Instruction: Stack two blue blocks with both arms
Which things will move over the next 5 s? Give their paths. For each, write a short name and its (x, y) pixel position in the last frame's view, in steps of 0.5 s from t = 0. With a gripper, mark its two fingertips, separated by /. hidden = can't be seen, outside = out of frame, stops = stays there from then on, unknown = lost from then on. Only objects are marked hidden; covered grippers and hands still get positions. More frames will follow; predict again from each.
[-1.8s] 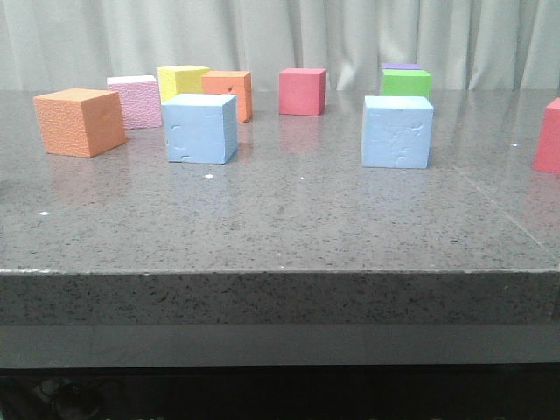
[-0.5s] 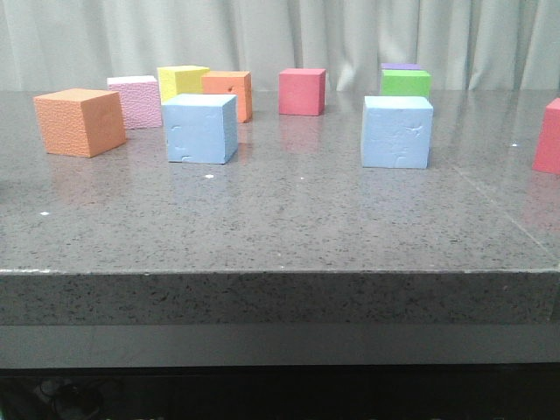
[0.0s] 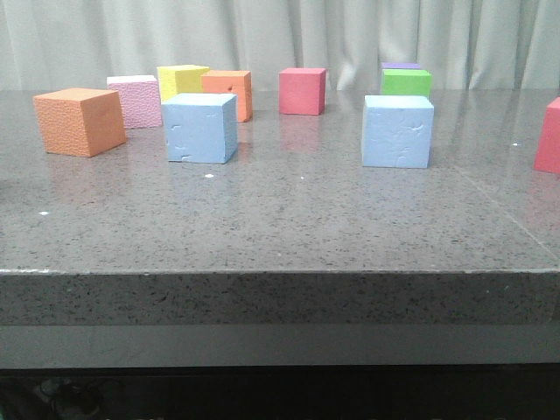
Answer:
light blue foam block: (397, 131) (397, 131) (397, 131) (397, 131) (397, 131) (380, 114) (316, 115) (295, 132) stops
robot's right gripper: outside outside outside (395, 45)/(468, 47) (365, 103)/(429, 103) (360, 110)/(409, 111) (268, 93)/(320, 94) (258, 127)/(319, 127) (279, 48)/(351, 53) outside outside

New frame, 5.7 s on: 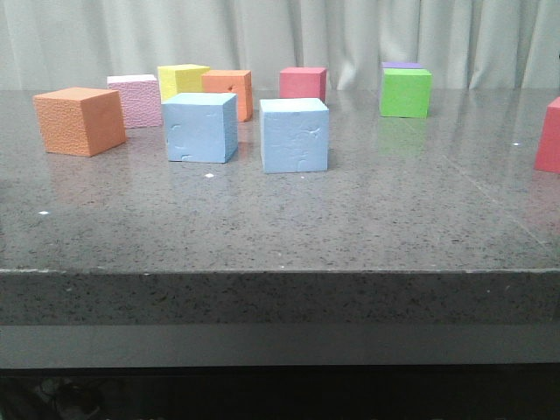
light blue foam block: (200, 128) (200, 128) (200, 128) (199, 127) (194, 49) (263, 19) (279, 47) (289, 64) (290, 69) stops
robot's left gripper: outside (131, 54)/(194, 52) (168, 97)/(227, 99) (178, 118)/(219, 121) (176, 34)/(214, 43) outside/(268, 5) (268, 27)/(279, 28) (274, 52)/(280, 59) (276, 50)/(281, 59) (277, 44)/(286, 53) outside

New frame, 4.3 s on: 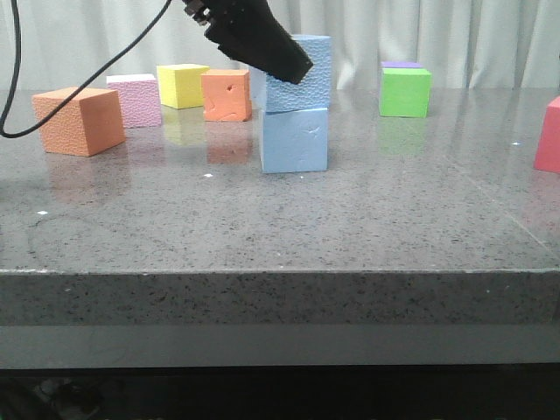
robot's left gripper: (275, 54)/(282, 65) outside outside outside outside outside outside outside outside outside outside

